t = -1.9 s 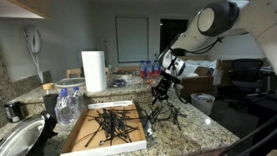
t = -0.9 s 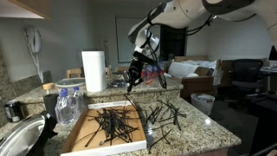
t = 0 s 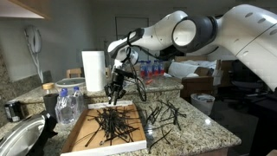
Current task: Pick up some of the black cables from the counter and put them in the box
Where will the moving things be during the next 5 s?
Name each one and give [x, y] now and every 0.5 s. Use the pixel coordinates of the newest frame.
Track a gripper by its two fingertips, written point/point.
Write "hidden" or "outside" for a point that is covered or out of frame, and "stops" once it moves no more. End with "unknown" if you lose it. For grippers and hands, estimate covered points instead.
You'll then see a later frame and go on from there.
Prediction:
gripper: [115, 105]/[111, 104] [119, 106]/[108, 105] [138, 101]/[125, 98] [152, 111]/[140, 105] [158, 117]/[144, 110] [164, 115]/[150, 107] [164, 114]/[149, 107] [160, 114]/[147, 109] [156, 117]/[144, 112] [154, 117]/[146, 114] [151, 115]/[149, 114]

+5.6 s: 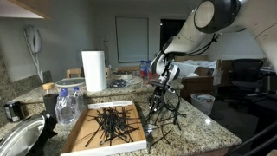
bunch of black cable ties: [151, 115] [146, 102] [135, 96] [120, 109] [113, 113] [113, 117] stops
gripper: [152, 114]/[151, 114] [152, 98]/[151, 98] [138, 93]/[137, 92] [123, 103]/[122, 102] [115, 110]/[110, 110] [120, 110]/[109, 108] [140, 103]/[125, 100] [165, 107]/[151, 103] [179, 115]/[164, 110] [184, 119]/[168, 114] [183, 123]/[168, 117]

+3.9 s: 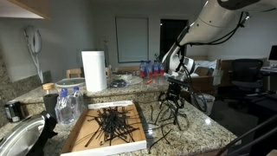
bunch of black cable ties: [175, 115] [175, 115] [175, 115] [175, 115] [175, 115] [174, 116] [172, 116] [170, 117] [168, 117] [167, 119] [167, 120]
gripper: [176, 115]/[161, 109] [184, 117]/[168, 112] [183, 123]/[167, 117] [181, 121]/[167, 116] [180, 121]/[167, 115] [176, 120]/[169, 117] [172, 118]/[171, 118] [172, 118]/[171, 118] [170, 105]/[170, 104] [161, 90]/[160, 89] [135, 94]/[134, 93]

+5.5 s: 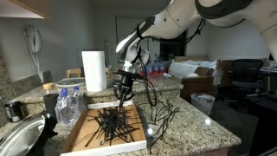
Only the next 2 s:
gripper: [121, 108]/[120, 108] [122, 110]/[113, 108] [135, 101]/[120, 102] [154, 97]/[139, 97] [180, 100]/[165, 101]

